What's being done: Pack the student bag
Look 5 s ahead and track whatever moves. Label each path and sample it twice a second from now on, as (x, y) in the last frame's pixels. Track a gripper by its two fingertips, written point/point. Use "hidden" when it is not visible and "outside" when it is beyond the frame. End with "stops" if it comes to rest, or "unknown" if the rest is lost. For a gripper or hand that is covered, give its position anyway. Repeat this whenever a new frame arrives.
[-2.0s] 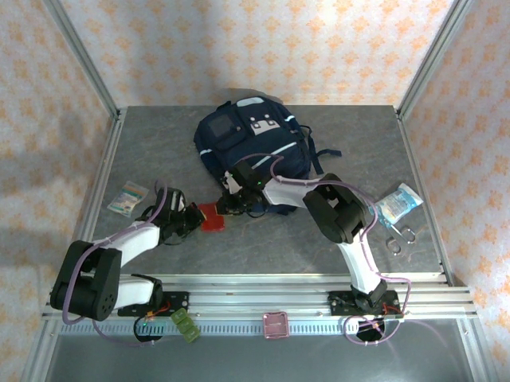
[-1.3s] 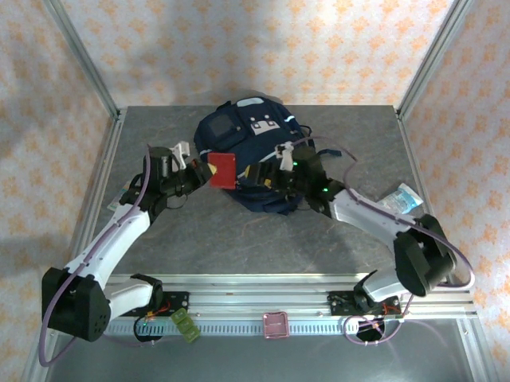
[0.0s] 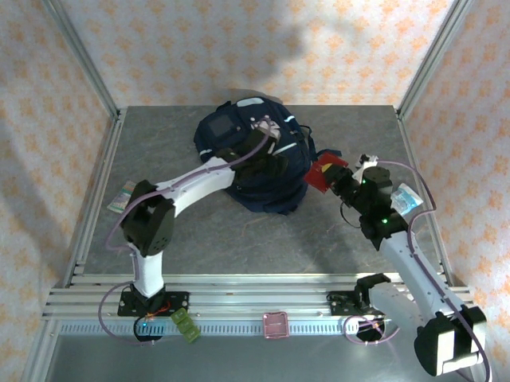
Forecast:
red wallet: (325, 172) (326, 177) (310, 179) (278, 159) (269, 159) (266, 158) hidden hidden hidden hidden hidden
left gripper: (287, 162)/(283, 170) (291, 159)/(288, 164) (284, 150)/(281, 154) (282, 142)/(279, 146) (278, 142)/(275, 147) (277, 142)/(274, 147) (267, 149)/(264, 157) (255, 158)/(252, 169) (242, 167)/(239, 181) (241, 166)/(239, 177) (241, 166)/(239, 174)
right gripper: (322, 167)/(326, 174) (322, 172)/(326, 178) (307, 174)/(311, 181) (284, 154)/(286, 161) (278, 163)/(284, 154) (276, 162)/(282, 153) (277, 166)/(284, 163) (279, 171)/(287, 176) (280, 176)/(290, 189) (275, 183)/(284, 196) (266, 189)/(274, 201)

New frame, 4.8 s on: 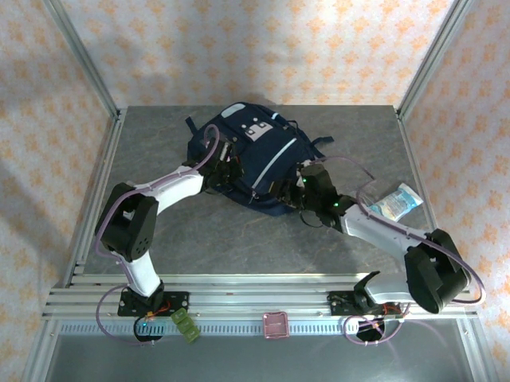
left gripper: (241, 166)/(239, 174) (241, 167)/(239, 173) (241, 168)/(238, 172) (240, 169)/(237, 173) (239, 170)/(236, 175) (241, 179)/(237, 186) (242, 187)/(238, 196) (239, 182)/(236, 186) (230, 167)/(228, 171) (226, 156)/(218, 169) (243, 177)/(235, 189)
right gripper: (271, 187)/(280, 201) (258, 192)/(265, 201) (255, 196)/(259, 201) (265, 197)/(267, 202) (269, 198)/(272, 204) (256, 199)/(259, 208) (244, 200)/(247, 212) (250, 199)/(254, 211) (258, 201)/(261, 213) (247, 196)/(252, 208) (254, 191)/(263, 205)

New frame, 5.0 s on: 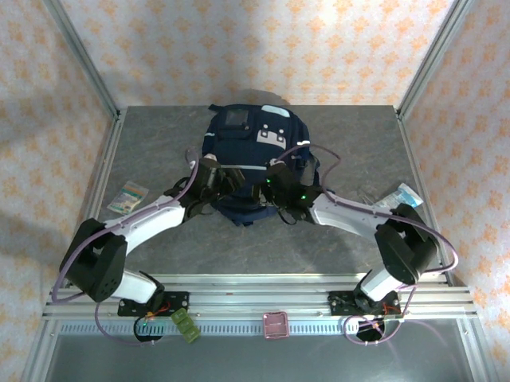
navy blue backpack: (255, 162) (255, 162) (255, 162) (255, 162) (256, 161) (258, 158) (259, 154) (256, 154) stops
left gripper: (243, 177)/(235, 189) (249, 175)/(241, 188) (253, 178)/(246, 191) (252, 178)/(245, 190) (248, 178)/(241, 187) (231, 179)/(228, 184) (220, 174)/(218, 179) (227, 175)/(223, 181) (233, 176)/(228, 184) (236, 176)/(232, 182) (237, 174)/(233, 179)
right gripper: (254, 191)/(263, 205) (262, 190)/(271, 204) (253, 194)/(257, 202) (253, 198)/(256, 204) (255, 199)/(257, 205) (263, 196)/(265, 202) (278, 184)/(280, 189) (263, 191)/(265, 197) (248, 197)/(251, 205) (248, 200)/(250, 206) (260, 189)/(263, 194)

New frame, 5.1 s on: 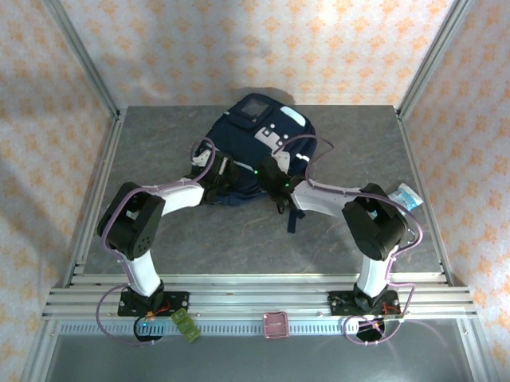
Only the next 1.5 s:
left gripper: (237, 174)/(233, 178) (232, 174)/(229, 178) (214, 139)/(206, 158) (174, 168)/(141, 183)
right gripper: (262, 186)/(265, 191) (276, 175)/(279, 180) (328, 143)/(351, 162) (342, 169)/(377, 187)

